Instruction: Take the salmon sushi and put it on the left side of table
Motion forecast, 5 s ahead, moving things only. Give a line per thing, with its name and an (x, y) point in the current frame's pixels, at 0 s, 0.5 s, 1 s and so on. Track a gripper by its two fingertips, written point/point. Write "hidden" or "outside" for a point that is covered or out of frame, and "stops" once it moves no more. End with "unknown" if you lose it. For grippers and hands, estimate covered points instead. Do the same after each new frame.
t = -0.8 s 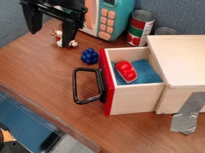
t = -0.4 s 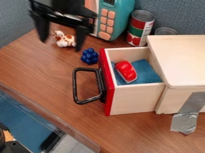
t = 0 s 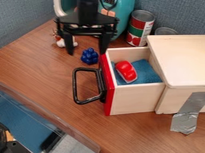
red and white salmon sushi: (126, 72) (126, 72) (126, 72) (126, 72) (126, 72) (128, 72) (131, 66) (115, 52) (83, 37) (53, 27) (26, 37)
black robot gripper: (71, 55)/(102, 54) (102, 56)/(129, 48) (124, 59)/(147, 47) (127, 68)/(148, 53) (127, 75)/(144, 58) (127, 77)/(140, 63) (130, 72)/(141, 62) (111, 57)/(125, 48) (77, 42)/(92, 33) (45, 32)/(61, 23) (19, 42)/(35, 35)

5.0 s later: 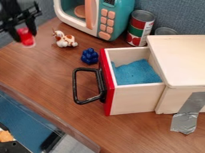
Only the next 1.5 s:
red and white salmon sushi: (26, 37) (22, 48) (31, 53) (41, 52)
black robot gripper: (19, 42)/(35, 35) (12, 52)/(28, 45) (5, 54)/(29, 46) (0, 33)/(27, 28)

